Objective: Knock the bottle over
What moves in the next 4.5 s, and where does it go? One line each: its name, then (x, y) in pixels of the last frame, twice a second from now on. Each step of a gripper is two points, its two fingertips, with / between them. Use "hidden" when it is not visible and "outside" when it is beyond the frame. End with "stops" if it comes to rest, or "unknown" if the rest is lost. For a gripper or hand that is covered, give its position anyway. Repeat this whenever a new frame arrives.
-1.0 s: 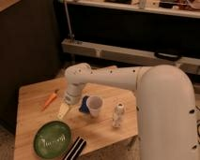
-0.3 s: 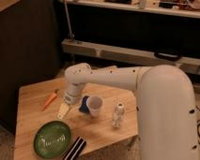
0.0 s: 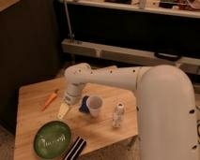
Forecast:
small white bottle: (118, 115) (118, 115) (118, 115) (118, 115) (118, 115) (118, 115) (118, 115) (118, 115) (118, 113) (116, 109)
robot's right gripper: (60, 118)/(73, 104) (60, 118)/(73, 104) (57, 118)/(71, 102) (55, 115)/(71, 97) (80, 118)/(87, 110) (109, 130)/(111, 128) (129, 136)/(130, 135) (122, 125)/(123, 125) (115, 115)/(116, 115) (118, 110)/(119, 110)

